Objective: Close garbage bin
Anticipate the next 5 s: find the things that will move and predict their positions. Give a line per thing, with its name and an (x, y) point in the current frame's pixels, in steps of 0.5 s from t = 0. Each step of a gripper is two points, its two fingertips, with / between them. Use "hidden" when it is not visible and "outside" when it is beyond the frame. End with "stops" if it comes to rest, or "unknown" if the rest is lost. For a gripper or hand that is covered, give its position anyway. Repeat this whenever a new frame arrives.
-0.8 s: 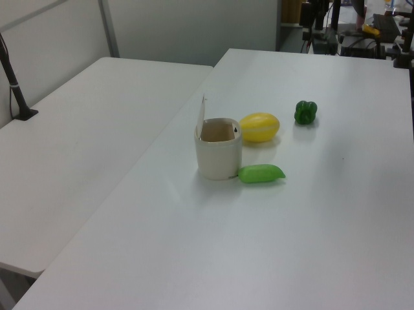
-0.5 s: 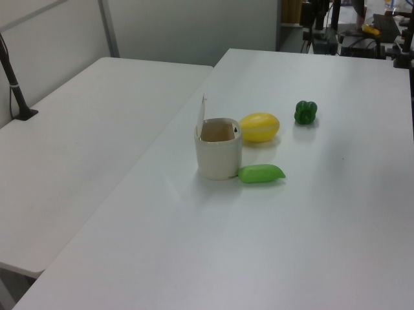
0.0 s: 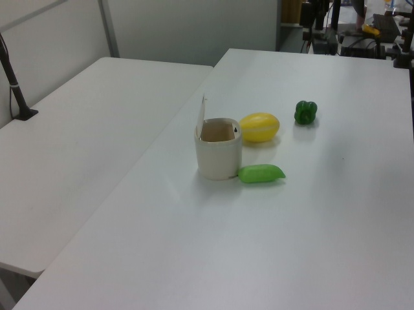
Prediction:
white garbage bin lid: (201, 118) (201, 118) (201, 118) (201, 118) (201, 118) (201, 118) (201, 118) (201, 118) (201, 118) (205, 119) (212, 123)
gripper: (319, 31)/(307, 41) (318, 31)/(308, 41) (313, 40)/(310, 43) (301, 52)/(301, 52) (275, 56)/(275, 56) (232, 67)/(232, 67) (211, 72)/(211, 72) (198, 77)/(198, 77) (190, 92)/(190, 92) (202, 104)/(202, 105) (217, 112)/(217, 112)

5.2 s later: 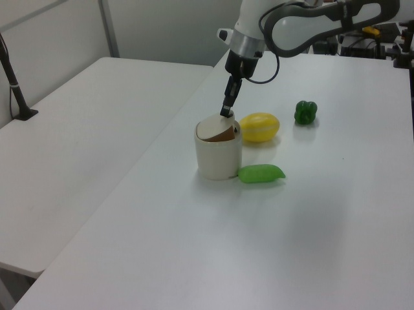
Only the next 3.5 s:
gripper: (223, 115)/(223, 115) (230, 125)/(230, 125) (230, 127)/(230, 127) (234, 106)/(234, 107) (267, 70)/(265, 73) (302, 46)/(294, 52) (316, 33)/(306, 40) (323, 33)/(309, 41)

